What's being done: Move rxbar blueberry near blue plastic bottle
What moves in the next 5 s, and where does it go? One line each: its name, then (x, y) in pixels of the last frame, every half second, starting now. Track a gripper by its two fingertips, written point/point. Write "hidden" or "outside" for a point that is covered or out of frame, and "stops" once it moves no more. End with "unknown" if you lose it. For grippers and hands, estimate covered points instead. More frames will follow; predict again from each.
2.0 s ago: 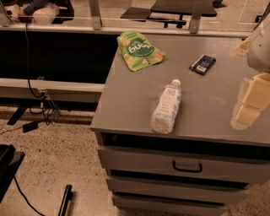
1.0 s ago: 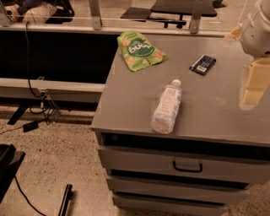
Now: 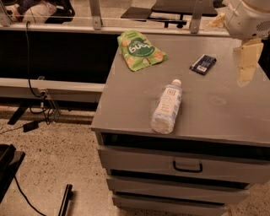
robot gripper: (207, 26)/(242, 84) (212, 24)/(252, 79) (214, 21)/(259, 72) (210, 21)/(257, 67) (206, 22)/(255, 61) (201, 24)/(251, 57) (191, 30)/(243, 54) (192, 35)/(241, 57) (190, 40)/(238, 62) (193, 50)/(230, 66) (196, 59)/(222, 70)

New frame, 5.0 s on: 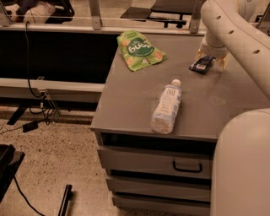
dark blue rxbar blueberry bar: (202, 64) (201, 64) (201, 65) (201, 66) (201, 65) (201, 62) (203, 54) (207, 51) (217, 58) (224, 70) (228, 83)
robot gripper: (196, 59)/(222, 70) (194, 59)/(220, 70) (197, 60)/(215, 68) (200, 61)/(210, 66) (202, 62)/(210, 66) (205, 58)/(210, 62) (209, 51)/(213, 54) (214, 48)/(217, 51) (224, 54)/(228, 58) (231, 66)/(235, 70) (233, 78)/(238, 83)

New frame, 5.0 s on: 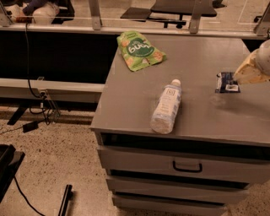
dark blue rxbar blueberry bar: (228, 83) (222, 96) (213, 107) (210, 106) (202, 105) (201, 105) (199, 111) stops
robot gripper: (233, 78)/(238, 83) (227, 91)/(232, 96) (219, 101)/(224, 107) (216, 101)/(221, 106) (208, 100)/(212, 105) (207, 100)/(211, 105) (206, 104)/(210, 111) (193, 89)/(210, 116) (193, 82)/(214, 118) (193, 80)/(216, 119) (194, 84)/(216, 120)

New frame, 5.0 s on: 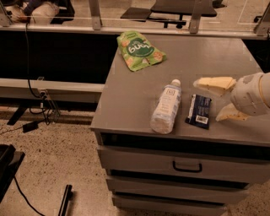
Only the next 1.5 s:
robot gripper: (194, 84)/(216, 120) (209, 91)/(219, 107) (240, 68)/(244, 75) (262, 49)/(264, 54)

